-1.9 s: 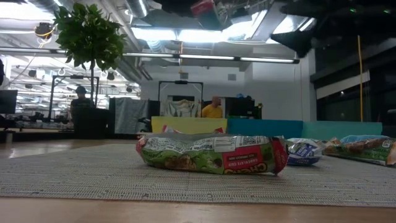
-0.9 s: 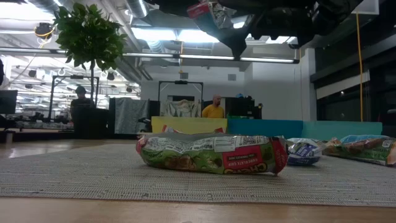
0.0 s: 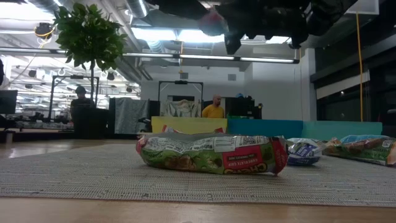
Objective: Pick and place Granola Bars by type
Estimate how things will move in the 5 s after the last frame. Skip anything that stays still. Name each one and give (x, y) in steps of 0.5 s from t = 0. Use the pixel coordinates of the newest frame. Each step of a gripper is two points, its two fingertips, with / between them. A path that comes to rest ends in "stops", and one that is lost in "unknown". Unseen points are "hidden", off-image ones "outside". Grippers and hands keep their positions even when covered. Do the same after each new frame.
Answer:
red and silver granola bar: (214, 22) (230, 45) (262, 49) (286, 64) (306, 84) (319, 103) (316, 119) hidden hidden hidden hidden
robot's left gripper: (215, 23)/(214, 22) (199, 6)/(196, 2) (192, 48)/(187, 46) (208, 68)/(204, 69) (219, 65)/(215, 67) (216, 74)/(212, 76) (221, 71)/(217, 72) stops
robot's right gripper: (209, 14)/(206, 22) (217, 36)/(215, 40) (252, 37)/(251, 40) (287, 51)/(288, 52) (303, 74)/(306, 74) (305, 104)/(308, 105) (303, 122)/(305, 122) (300, 133)/(303, 133) (297, 132)/(302, 132) (296, 132)/(303, 132) (291, 87)/(296, 90)

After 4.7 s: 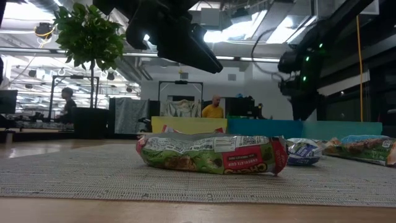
granola bar with red ends: (193, 138) (193, 138) (193, 138) (193, 138) (193, 138) (193, 138) (196, 137) (200, 135) (209, 119) (218, 73) (220, 49)
robot's left gripper: (221, 70)/(216, 71) (218, 76)/(216, 76) (218, 79)/(216, 80) (199, 97)/(197, 97) (198, 99)/(194, 92) (205, 135)/(203, 130) (213, 150)/(211, 146) (214, 151)/(214, 149) (221, 130)/(221, 130) (230, 80)/(230, 80) (229, 51)/(229, 51)
robot's right gripper: (296, 123)/(303, 123) (294, 60)/(296, 66) outside/(299, 13) (298, 12)/(281, 25) (296, 26)/(277, 37) (295, 32)/(276, 42) (294, 32)/(276, 41) (294, 32)/(276, 42) (294, 32)/(276, 43) (277, 56)/(264, 63) (246, 40)/(241, 49)

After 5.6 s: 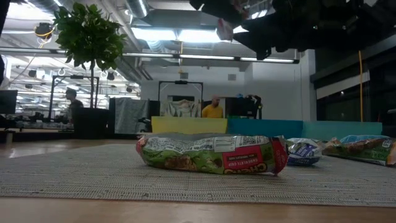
granola bar with red ends: (231, 22) (241, 9) (247, 6) (250, 6) (249, 9) (247, 15) (263, 22) (278, 28) (293, 35) (301, 62) (302, 86)
robot's left gripper: (239, 21)/(239, 21) (251, 8)/(251, 8) (258, 20)/(258, 21) (260, 12)/(260, 13) (261, 10)/(261, 11) (245, 10)/(246, 16) (228, 5)/(233, 16) (228, 24)/(232, 31) (231, 26)/(235, 33) (235, 27)/(239, 32) (233, 29)/(237, 35)
robot's right gripper: (240, 28)/(233, 39) (248, 13)/(236, 26) (254, 9)/(239, 24) (255, 9)/(241, 23) (246, 16)/(243, 20) (241, 27)/(240, 29) (245, 36)/(244, 38) (271, 15)/(271, 16) (292, 45)/(292, 46) (307, 67)/(308, 67) (307, 98)/(307, 98)

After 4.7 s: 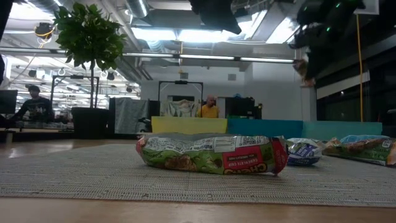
granola bar with red ends: (304, 72) (300, 94) (295, 116) hidden hidden hidden hidden hidden hidden hidden hidden
robot's left gripper: (235, 27)/(239, 32) (233, 30)/(237, 36) (232, 32)/(236, 38) (235, 33)/(239, 37) (230, 45)/(233, 50) (223, 48)/(225, 54) (209, 70)/(205, 72) (206, 78)/(193, 73) (217, 106)/(201, 107) (223, 104)/(207, 104) (233, 153)/(220, 173)
robot's right gripper: (308, 82)/(309, 82) (305, 106)/(306, 107) (303, 128)/(304, 128) (304, 137)/(306, 137) (304, 137)/(307, 138) (299, 110)/(304, 110) (287, 59)/(290, 63) (277, 47)/(274, 56) (286, 39)/(278, 46) (288, 31)/(279, 39) (294, 23)/(284, 34)

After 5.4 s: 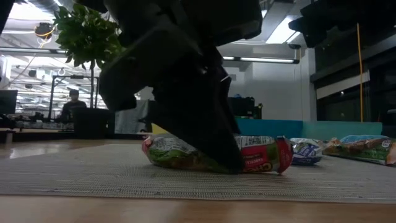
green and red Chewy granola bar: (218, 153) (219, 149) (237, 113) (257, 34) hidden hidden hidden hidden hidden hidden hidden
robot's left gripper: (240, 149)/(237, 167) (239, 152)/(237, 161) (257, 122)/(257, 124) (291, 27)/(292, 27) outside outside outside outside outside outside outside
robot's right gripper: (302, 15)/(290, 28) (302, 15)/(290, 28) (302, 16)/(290, 27) (302, 16)/(290, 26) (295, 5)/(283, 14) outside outside outside outside outside outside

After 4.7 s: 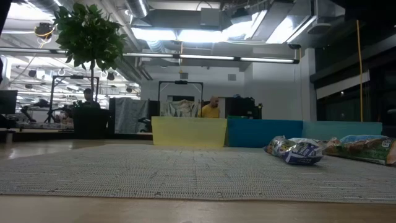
green and red Chewy granola bar: hidden hidden (280, 1) (290, 8) (308, 19) (326, 31) (323, 56) (315, 85) (310, 102) hidden hidden
robot's right gripper: outside outside outside outside (308, 12)/(309, 14) (326, 43)/(328, 44) (331, 74)/(334, 74) (333, 99)/(336, 98) (317, 123)/(320, 122) (321, 131)/(324, 130) (324, 132)/(331, 129)

